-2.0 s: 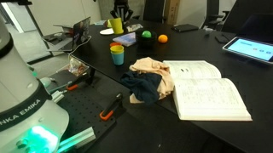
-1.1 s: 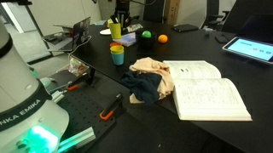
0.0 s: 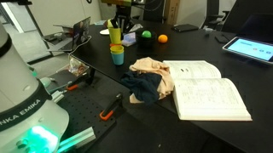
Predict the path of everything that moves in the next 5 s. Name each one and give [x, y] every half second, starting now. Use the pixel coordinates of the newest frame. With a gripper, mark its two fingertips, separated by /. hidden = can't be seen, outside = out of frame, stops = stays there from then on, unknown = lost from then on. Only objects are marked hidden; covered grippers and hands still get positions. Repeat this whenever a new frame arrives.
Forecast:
yellow cup: [115, 36] [112, 36] [111, 40] [110, 42] [110, 41] [113, 41] [116, 43] [118, 44] [116, 44] [114, 45] [113, 46]
gripper: [123, 40]/[122, 40] [119, 39]/[118, 39] [118, 43]/[117, 43] [117, 46]/[116, 46] [118, 44]/[117, 44] [120, 44]/[119, 44] [124, 46]/[123, 46] [126, 47]/[125, 47] [124, 47]/[123, 47] [121, 49]/[120, 49] [120, 50]/[120, 50]

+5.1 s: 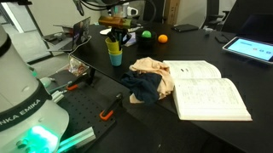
yellow cup: [113, 46] [113, 47] [112, 47] [109, 47] [106, 46] [107, 45] [106, 45] [106, 46] [108, 50] stops
yellow cup: [115, 55] [114, 56] [114, 56] [111, 55] [108, 55] stops
blue cup: [116, 58] [114, 58] [114, 58] [111, 58] stops
gripper: [120, 50]/[120, 50] [120, 51]/[119, 51] [120, 51]/[119, 50] [117, 50]/[116, 50] [114, 49]/[113, 49] [115, 47]/[114, 47] [114, 48]/[113, 48] [114, 48]/[113, 48] [117, 48]/[109, 48] [118, 48]/[108, 48] [119, 48]/[104, 47]

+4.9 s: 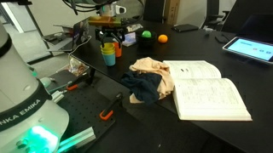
gripper: [119, 48]/[104, 47] [117, 38]/[102, 37] [107, 37]/[92, 35] [110, 40]/[97, 40] [121, 39]/[109, 40] [126, 41]/[114, 42] [132, 41]/[120, 43] [128, 46]/[116, 47] [126, 50]/[114, 51] [121, 52]/[116, 52] [119, 52]/[118, 52]

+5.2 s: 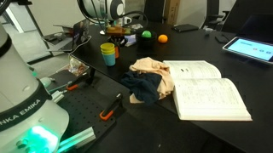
orange cup: [114, 51] [115, 45] [120, 40] [125, 37] [127, 33] [128, 30] [127, 29] [125, 29] [126, 26] [129, 21] [128, 19]
gripper: [119, 52]/[118, 52] [121, 45]/[120, 45] [126, 40]/[125, 40] [131, 36]/[131, 36] [134, 33]/[133, 33] [135, 26]/[134, 27] [133, 25]/[132, 25] [132, 30]/[131, 30] [135, 22]/[134, 22] [139, 14]/[138, 14] [137, 17]/[136, 17]

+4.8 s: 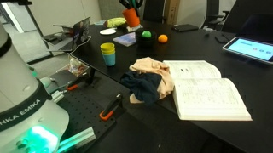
orange cup: [131, 18] [124, 21] [115, 18] [112, 23] [109, 29] [106, 30] [101, 30] [101, 32] [103, 33] [104, 35] [105, 38]
gripper: [139, 16]/[138, 16] [130, 21]/[130, 21] [122, 21]/[121, 21] [119, 26]/[118, 26] [115, 34]/[114, 34] [110, 34]/[110, 33] [103, 35]/[103, 34] [107, 35]/[107, 34] [109, 37]/[108, 37] [110, 37]/[109, 37] [111, 40]/[110, 39]

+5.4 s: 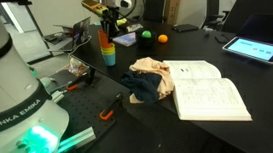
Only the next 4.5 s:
yellow cup: [108, 52] [107, 52] [106, 52] [107, 51] [108, 50] [106, 50] [103, 50] [101, 50] [99, 50] [97, 50]
yellow cup: [109, 54] [108, 55] [107, 55] [108, 54] [108, 53] [106, 53] [104, 53] [101, 53] [100, 52] [98, 53]
blue cup: [109, 58] [108, 59] [107, 59] [107, 57] [107, 56] [106, 56] [104, 56] [102, 56] [101, 55] [99, 56]
orange cup: [105, 40] [105, 41] [105, 43] [106, 44] [107, 44] [106, 44] [101, 42] [98, 41] [97, 41] [95, 41]
gripper: [110, 43]/[110, 42] [110, 44]/[110, 44] [110, 46]/[109, 46] [112, 47]/[111, 47] [113, 47]/[112, 46] [111, 46]/[111, 46] [108, 46]/[107, 45] [103, 42]/[102, 42] [101, 43]/[101, 42] [100, 44]/[99, 44]

